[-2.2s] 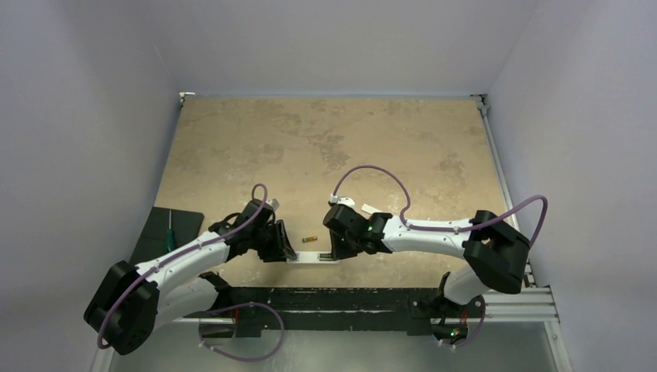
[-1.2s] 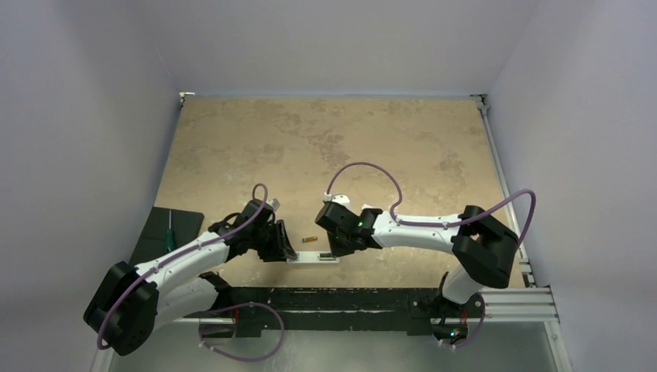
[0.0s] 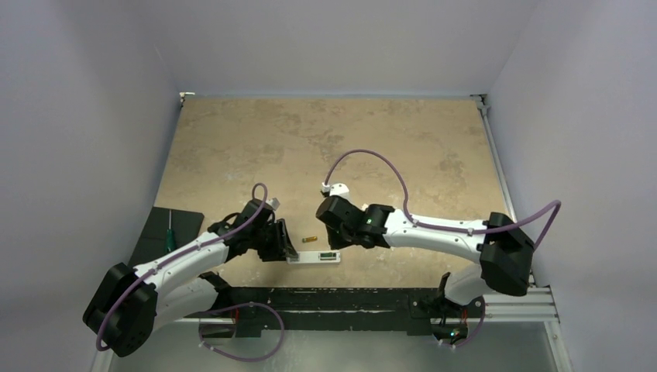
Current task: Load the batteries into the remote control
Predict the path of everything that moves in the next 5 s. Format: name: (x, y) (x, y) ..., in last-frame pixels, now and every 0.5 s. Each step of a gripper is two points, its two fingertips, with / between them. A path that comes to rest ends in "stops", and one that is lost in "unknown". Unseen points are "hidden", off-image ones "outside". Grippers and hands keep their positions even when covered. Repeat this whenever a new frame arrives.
green battery: (328, 255) (328, 255) (328, 255) (327, 251) (320, 246) hidden hidden hidden hidden (309, 260) (309, 260)
robot's left gripper: (287, 257)/(296, 254) (288, 240)/(299, 237) (298, 242)/(303, 241) (298, 252)/(300, 252) (301, 261)/(302, 261) (315, 274)/(316, 274) (328, 273)/(329, 273) (333, 272)/(334, 273) (331, 255)/(340, 256) (312, 228)/(327, 229) (296, 222)/(301, 222)
robot's right gripper: (330, 241)/(334, 239) (343, 263)/(343, 263) (335, 266)/(335, 266) (335, 266)/(335, 266) (334, 261)/(334, 261) (332, 257)/(332, 257) (340, 246)/(341, 245) (347, 240)/(350, 239) (352, 230)/(359, 229) (345, 230)/(357, 226) (332, 231)/(337, 230)

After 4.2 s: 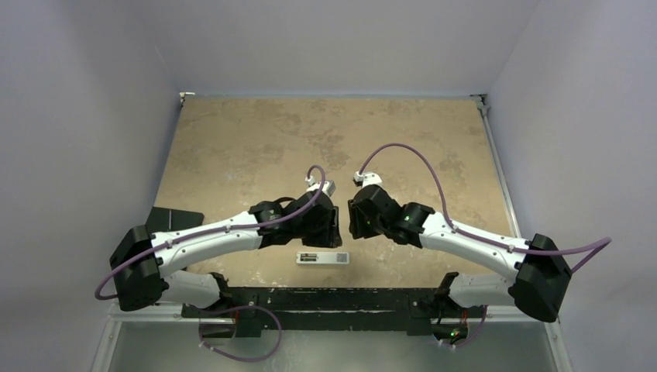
robot's left gripper: (327, 241)/(341, 242) (300, 219)/(314, 219) (295, 226)/(297, 226) (299, 234)/(300, 234) (300, 239)/(301, 239) (307, 243)/(308, 243) (312, 245)/(313, 245) (309, 245)/(311, 245) (295, 239)/(301, 238) (274, 230)/(286, 228) (263, 224)/(276, 222)
robot's right gripper: (350, 229)/(362, 226) (337, 229)/(348, 227) (329, 233)/(329, 233) (321, 237)/(321, 237) (318, 240)/(318, 240) (316, 240)/(316, 240) (316, 237)/(316, 237) (319, 233)/(320, 233) (315, 231)/(324, 228) (312, 236)/(321, 228) (312, 243)/(319, 235)

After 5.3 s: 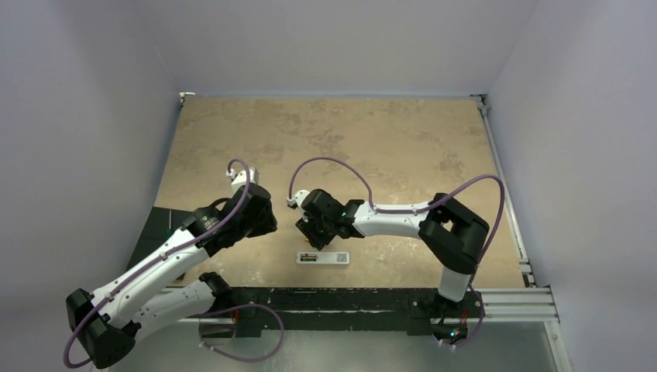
gold battery: (312, 242) hidden hidden hidden (312, 247) (309, 251) stops
robot's left gripper: (262, 224)/(275, 221) (261, 224)/(275, 221) (262, 230)/(275, 226) (269, 241)/(282, 238) (275, 252)/(287, 249) (276, 256)/(289, 252) (273, 253)/(285, 248) stops
robot's right gripper: (312, 244)/(318, 237) (314, 243)/(316, 241) (317, 237)/(319, 236) (323, 242)/(324, 240) (322, 253)/(323, 251) (321, 256)/(322, 254) (318, 257)/(319, 254) (317, 256)/(317, 254) (316, 257)/(317, 254) (315, 260)/(317, 253) (312, 255)/(315, 246)

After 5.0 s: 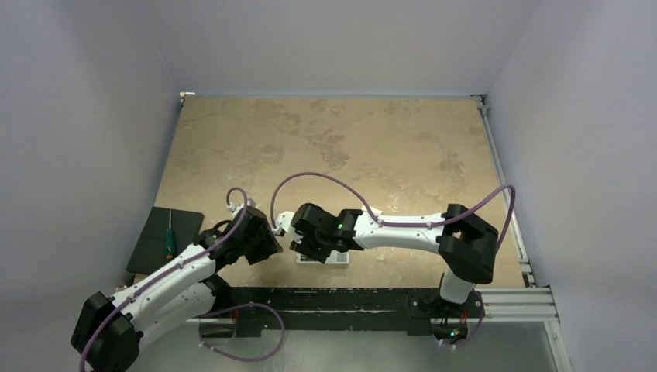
robot's left gripper: (269, 254)/(281, 249) (273, 256)/(283, 251) (286, 256)/(290, 254) (292, 254)/(294, 253) stops

